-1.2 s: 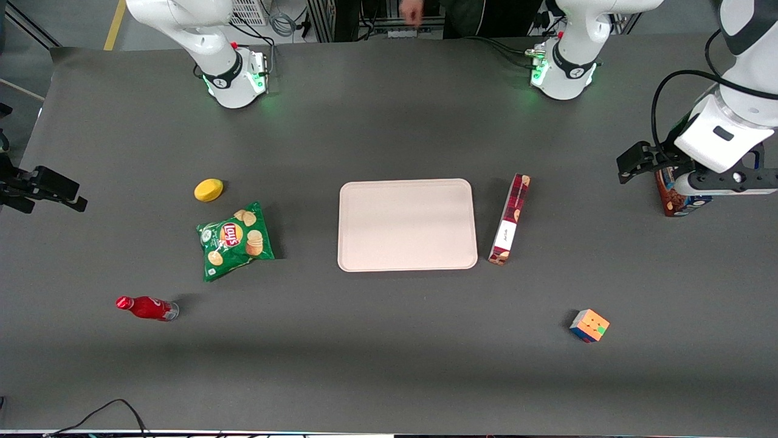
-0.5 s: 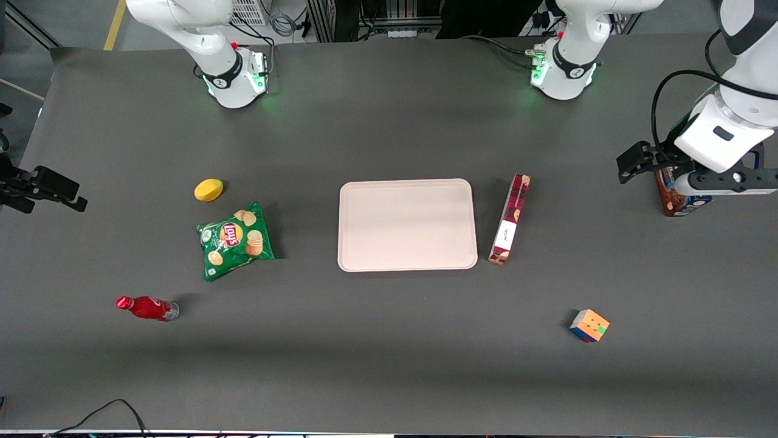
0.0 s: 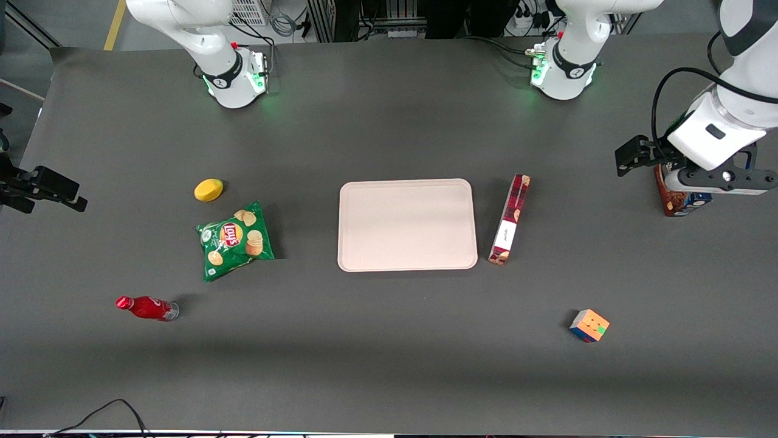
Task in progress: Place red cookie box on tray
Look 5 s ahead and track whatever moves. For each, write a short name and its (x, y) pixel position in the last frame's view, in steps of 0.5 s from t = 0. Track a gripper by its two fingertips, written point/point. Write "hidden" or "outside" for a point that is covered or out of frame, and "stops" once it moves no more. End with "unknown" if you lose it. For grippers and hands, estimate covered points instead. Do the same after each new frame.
red cookie box: (509, 219) (509, 219) (509, 219) (509, 219) (509, 219) (509, 219) (509, 219) (509, 219) (516, 218) (534, 214) (551, 211)
gripper: (620, 172)/(670, 174) (590, 161)/(639, 171) (548, 159)/(592, 174) (519, 171)/(556, 185) (501, 180)/(533, 195) (494, 189)/(525, 204) (504, 200)/(533, 215) (496, 203)/(524, 217) (501, 212)/(512, 218) (514, 218)/(523, 222) (551, 198)/(562, 202)

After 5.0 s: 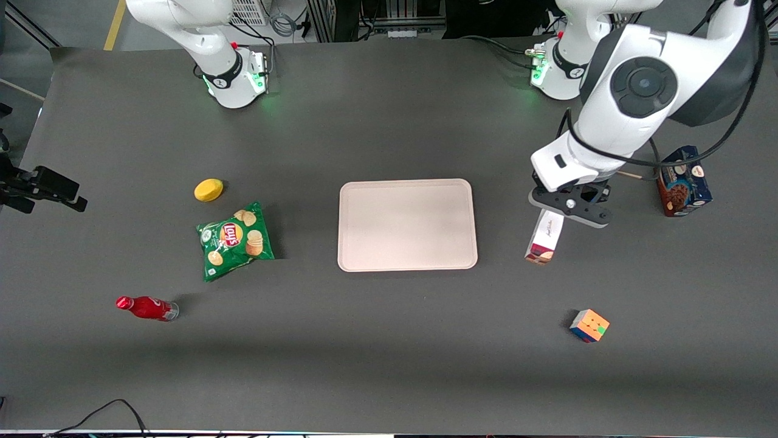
red cookie box: (552, 211) (516, 190) (466, 183) (448, 192) (449, 202) (450, 212) (451, 216) stops
gripper: (551, 198)/(562, 202) (519, 185)/(529, 187) (446, 173)/(455, 172) (444, 183)/(452, 183) (445, 199)/(453, 199) (444, 209)/(452, 209) (444, 212)/(452, 212) (439, 215)/(460, 214) (434, 215)/(466, 214) (435, 210)/(472, 206) (472, 191)/(517, 190)

